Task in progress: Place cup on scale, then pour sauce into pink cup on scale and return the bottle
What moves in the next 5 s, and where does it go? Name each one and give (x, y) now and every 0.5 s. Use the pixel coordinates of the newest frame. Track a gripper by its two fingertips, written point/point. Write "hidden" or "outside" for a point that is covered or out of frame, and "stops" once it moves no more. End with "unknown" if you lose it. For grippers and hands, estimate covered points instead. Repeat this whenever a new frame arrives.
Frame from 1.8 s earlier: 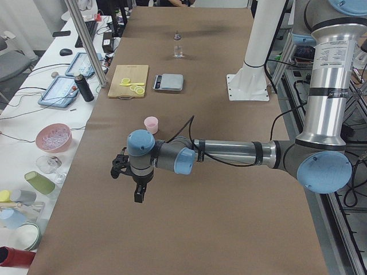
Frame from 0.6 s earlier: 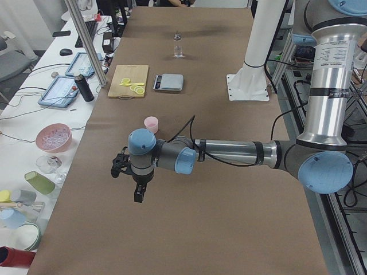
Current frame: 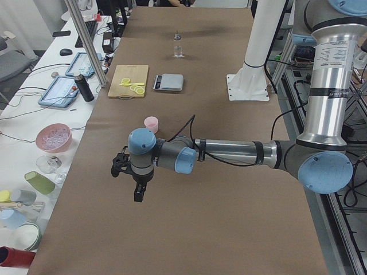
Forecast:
pink cup: (151, 125) hidden hidden hidden (151, 125) (151, 125) (152, 125) (154, 123) (154, 99) (159, 80) (163, 73)
robot's left gripper: (141, 199)/(147, 179) (141, 198)/(146, 178) (136, 164)/(143, 148) (139, 126)/(146, 114) (143, 123)/(145, 110) (145, 132)/(147, 120) (148, 132)/(149, 123) (153, 126)/(153, 126) (154, 102)/(153, 102) (160, 78)/(160, 77) (165, 74)/(165, 74)
robot's right gripper: (181, 2)/outside (180, 3)/outside (179, 4)/outside (174, 5)/(174, 1) (169, 4)/outside (168, 3)/outside (168, 3)/outside (167, 3)/outside (166, 3)/outside (164, 5)/(163, 0) (162, 8)/(161, 3)

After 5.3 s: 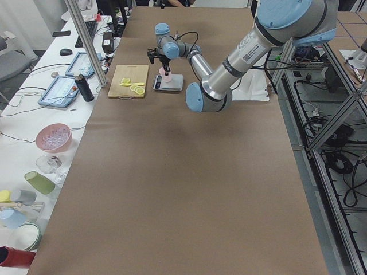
robot's left gripper: (167, 75)/(167, 75) (168, 76)/(167, 73) (168, 78)/(165, 68) (167, 83)/(164, 73) (167, 85)/(164, 75) (167, 87)/(165, 77) (167, 90)/(165, 80) (167, 92)/(165, 82) (167, 94)/(165, 84) stops
robot's right gripper: (162, 8)/(161, 3) (162, 7)/(160, 3) (166, 7)/(163, 2) (179, 11)/(175, 6) (185, 16)/(181, 11) (187, 25)/(183, 19) (188, 34)/(184, 28) (187, 41)/(184, 36) (186, 43)/(182, 38) (185, 45)/(180, 40) (183, 48)/(179, 43)

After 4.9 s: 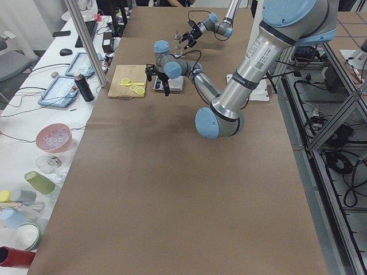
clear glass sauce bottle: (178, 46) (178, 46) (178, 46) (178, 46) (177, 45) (177, 45) (173, 43) (170, 41) (167, 42) (166, 44) (166, 46)
robot's left gripper: (167, 96)/(164, 86) (167, 96)/(164, 86) (167, 96)/(164, 86) (166, 97)/(163, 86) (166, 97)/(163, 87) (166, 97)/(163, 87) (165, 97)/(163, 87) (158, 98)/(156, 87) (149, 109)/(149, 98) (142, 123)/(144, 111) (142, 128)/(144, 115)
robot's right gripper: (184, 48)/(179, 42) (183, 48)/(178, 42) (181, 47)/(177, 41) (179, 47)/(175, 42) (178, 47)/(175, 43) (176, 47)/(173, 43) (171, 43)/(169, 39) (169, 43)/(166, 37) (167, 45)/(163, 37) (167, 50)/(163, 42) (168, 52)/(164, 43)

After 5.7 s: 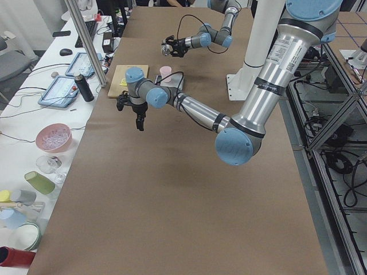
clear glass sauce bottle: (166, 50) (164, 50) (163, 49) (162, 49) (164, 48) (165, 48) (167, 44) (169, 40) (167, 42) (165, 42) (163, 42)
robot's right gripper: (165, 52)/(162, 44) (164, 53)/(160, 46) (163, 52)/(158, 46) (162, 51)/(158, 45) (163, 54)/(159, 46) (165, 53)/(162, 44) (168, 43)/(165, 35) (167, 41)/(165, 36) (165, 43)/(164, 38) (162, 43)/(161, 38) (161, 43)/(161, 38)

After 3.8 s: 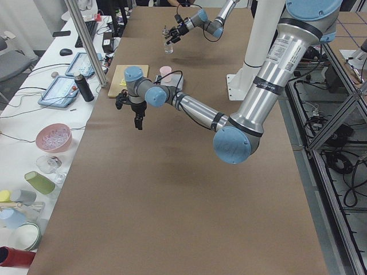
robot's right gripper: (166, 42)/(165, 38) (164, 43)/(163, 38) (161, 43)/(161, 38) (161, 43)/(161, 38) (161, 44)/(161, 39) (161, 45)/(161, 40) (162, 45)/(161, 38) (165, 42)/(164, 36) (173, 33)/(171, 28) (174, 22)/(172, 17) (167, 9)/(166, 5)

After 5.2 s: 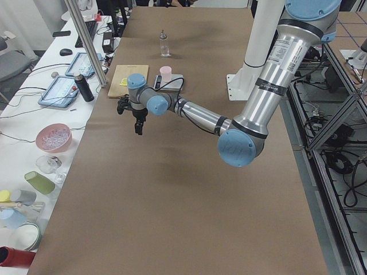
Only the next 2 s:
robot's left gripper: (140, 135)/(144, 123) (129, 151)/(132, 138) (122, 176)/(124, 159) (130, 195)/(132, 176) (138, 197)/(139, 177)
robot's right gripper: (166, 6)/(165, 1) outside (180, 2)/outside (184, 3)/outside (185, 4)/outside

